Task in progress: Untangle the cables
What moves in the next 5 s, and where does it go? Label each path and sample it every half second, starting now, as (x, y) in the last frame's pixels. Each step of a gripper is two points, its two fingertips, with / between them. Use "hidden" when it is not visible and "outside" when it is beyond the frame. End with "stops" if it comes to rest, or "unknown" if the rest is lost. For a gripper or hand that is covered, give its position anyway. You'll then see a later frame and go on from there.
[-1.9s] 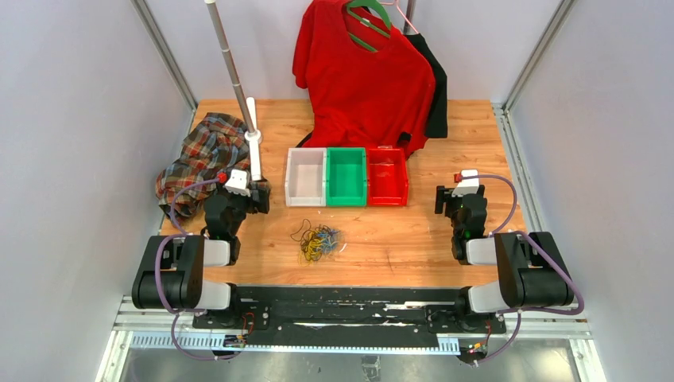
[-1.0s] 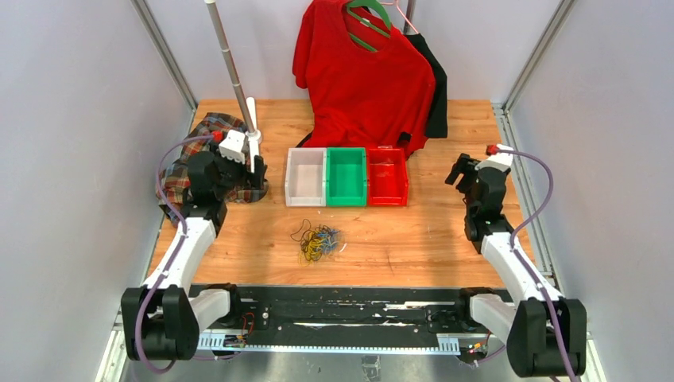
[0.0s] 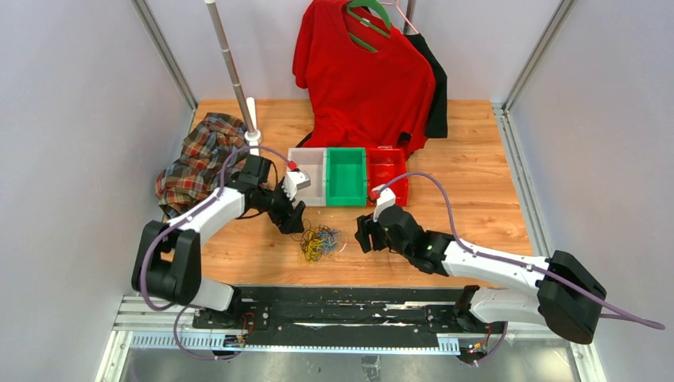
short brown cable: (305, 231) (305, 231) (305, 231) (305, 231) (305, 231) (305, 231) (305, 231) (305, 229) (305, 222) (304, 218) (304, 208)
blue cable: (327, 238) (327, 238) (327, 238) (327, 238) (327, 238) (327, 238) (327, 238) (330, 242) (324, 245) (317, 247) (312, 245)
blue cable: (327, 242) (327, 242) (327, 242) (327, 242) (327, 242) (327, 242) (327, 242) (330, 245) (324, 247) (318, 248) (313, 247)
robot's left gripper: (294, 214)/(304, 230) (302, 215)/(307, 227) (307, 217)/(308, 219) (305, 214)/(305, 216) (300, 218)/(306, 231) (306, 220)/(307, 224) (307, 219)/(309, 225) (307, 223)/(307, 223) (303, 204)/(303, 204) (303, 202)/(303, 202) (304, 187)/(304, 187)
robot's right gripper: (356, 235)/(373, 226) (355, 236)/(369, 228) (354, 235)/(366, 227) (349, 229)/(363, 221) (349, 229)/(364, 220) (349, 230)/(362, 222) (348, 230)/(361, 222) (347, 228)/(360, 220) (318, 213)/(337, 198) (299, 211)/(318, 197) (288, 206)/(304, 193)

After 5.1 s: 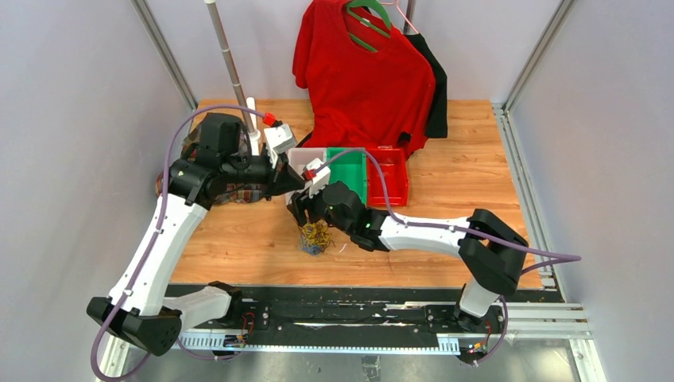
short brown cable: (304, 207) (303, 180) (303, 164) (305, 166) (306, 167) (305, 175) (305, 182) stops
blue cable: (312, 245) (305, 238) (300, 233) stops
blue cable: (313, 247) (304, 242) (299, 238) stops
robot's left gripper: (305, 185)/(305, 185) (306, 156)/(306, 156) (295, 127)/(295, 127) (296, 147)/(296, 147) (298, 145)/(298, 145) (299, 152)/(299, 153) (291, 159)/(306, 174) (297, 218)/(302, 231) (290, 237)/(291, 244) (291, 228)/(293, 241) (292, 231)/(292, 231)
robot's right gripper: (288, 206)/(304, 194) (310, 221)/(322, 213) (323, 226)/(336, 217) (339, 214)/(354, 207) (349, 211)/(364, 205) (351, 211)/(367, 205) (349, 207)/(365, 200) (347, 212)/(362, 205) (346, 217)/(358, 211) stops

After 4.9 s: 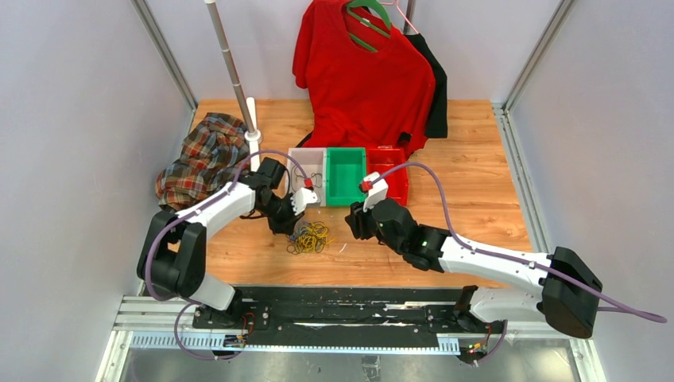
long brown cable: (306, 237) (308, 233) (309, 229) (310, 226) (311, 222) (310, 215) (310, 211) (312, 211) (310, 198) (298, 164) (259, 128)
yellow cable: (312, 238) (313, 237) (314, 236) (314, 234) (313, 231) (313, 234) (314, 231) (315, 235) (322, 242) (332, 246) (336, 248)
blue cable: (300, 232) (301, 229) (302, 225) (301, 222) (301, 223) (306, 237) (310, 239) (311, 242) (324, 246) (332, 241) (335, 238)
blue cable: (299, 238) (301, 234) (302, 230) (303, 226) (302, 227) (309, 241) (314, 244) (313, 245) (326, 248) (334, 245) (336, 242)
robot's left gripper: (293, 233)/(293, 234) (293, 210)/(293, 210) (300, 202)/(300, 202) (303, 208)/(303, 208) (305, 202)/(305, 202) (307, 176)/(307, 176) (302, 160)/(302, 160) (301, 160)/(301, 160) (292, 146)/(292, 146) (260, 82)/(260, 82) (179, 2)/(179, 2)
robot's right gripper: (346, 217)/(356, 213) (335, 217)/(352, 207) (308, 208)/(327, 194) (301, 206)/(319, 193) (297, 206)/(311, 196) (320, 226)/(331, 219) (322, 217)/(341, 204) (299, 211)/(314, 195) (300, 223)/(308, 216) (326, 243)/(335, 236) (329, 244)/(341, 235)

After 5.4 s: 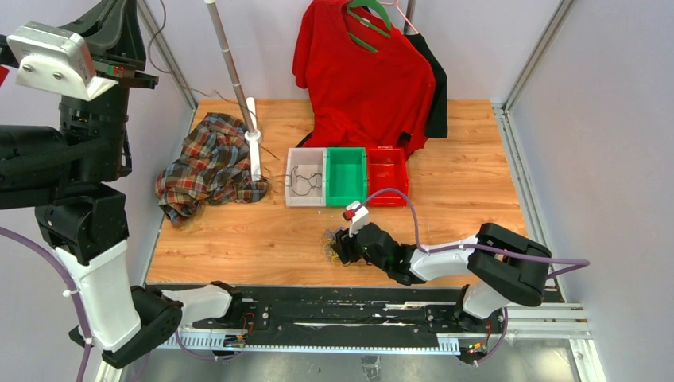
long brown cable: (223, 104) (166, 51) (249, 108) (291, 134) (280, 123) (276, 114) (280, 115) (284, 116) (288, 117) (299, 151) (306, 173)
robot's left gripper: outside outside (237, 38)/(237, 38) (268, 39)/(268, 39) (262, 18)/(262, 18) outside outside outside outside (282, 51)/(282, 51) (290, 111)/(290, 111)
robot's right gripper: (332, 246)/(343, 238) (337, 245)/(347, 238) (341, 239)/(351, 232) (343, 237)/(353, 231) stops

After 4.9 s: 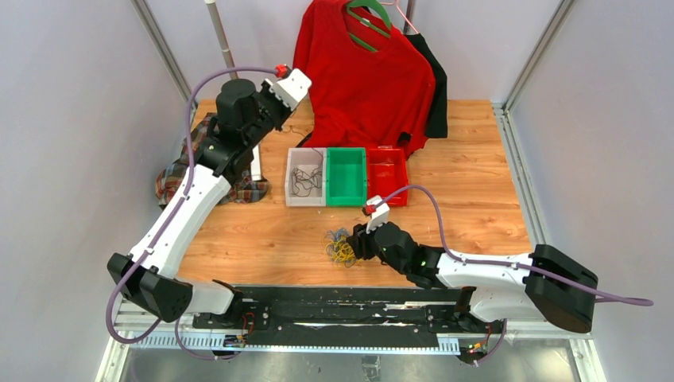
yellow cable: (342, 251) (342, 251) (343, 251) (343, 251) (345, 251) (348, 250) (348, 250) (348, 250) (338, 245) (331, 236) (333, 240)
blue cable: (338, 236) (338, 236) (338, 236) (338, 236) (338, 236) (338, 236) (338, 236) (340, 236) (334, 228) (328, 218) (329, 222)
blue cable: (338, 240) (338, 240) (338, 240) (338, 240) (338, 240) (338, 240) (338, 240) (340, 240) (335, 232) (329, 225) (331, 231)
robot's left gripper: (289, 95)/(289, 95) (293, 130)/(293, 130) (304, 152)/(304, 152) (310, 173)/(310, 173) (303, 156)/(320, 177) (323, 209)/(329, 228) (333, 225)/(332, 239) (336, 235)/(336, 235) (332, 215)/(332, 215) (332, 201)/(332, 201) (333, 198)/(333, 198)
robot's right gripper: (347, 238)/(356, 233) (347, 238)/(356, 233) (349, 239)/(358, 234) (350, 239)/(360, 234) (353, 235)/(363, 230) (359, 233)/(369, 228) (361, 237)/(370, 233) (363, 237)/(371, 233) (361, 235)/(370, 230) (340, 215)/(357, 205) (328, 203)/(345, 195)

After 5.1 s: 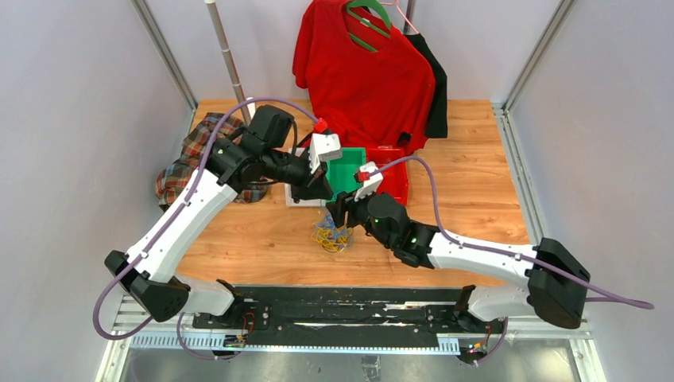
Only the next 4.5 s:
blue cable: (330, 223) (331, 201) (334, 160) (342, 170) (344, 178) stops
blue cable: (332, 232) (329, 234) (333, 272) (335, 267) stops
robot's left gripper: (333, 197)/(333, 197) (331, 163)/(331, 163) (316, 119)/(316, 119) (339, 134)/(339, 134) (352, 147)/(352, 147) (351, 148)/(351, 148) (341, 143)/(350, 159) (324, 179)/(332, 199) (326, 216)/(330, 228) (329, 226)/(331, 229)
robot's right gripper: (327, 203)/(344, 196) (320, 214)/(335, 207) (338, 234)/(351, 228) (354, 215)/(368, 210) (378, 204)/(394, 202) (387, 205)/(403, 204) (385, 207)/(402, 205) (383, 209)/(399, 207) (381, 211)/(395, 209) (380, 213)/(392, 211)

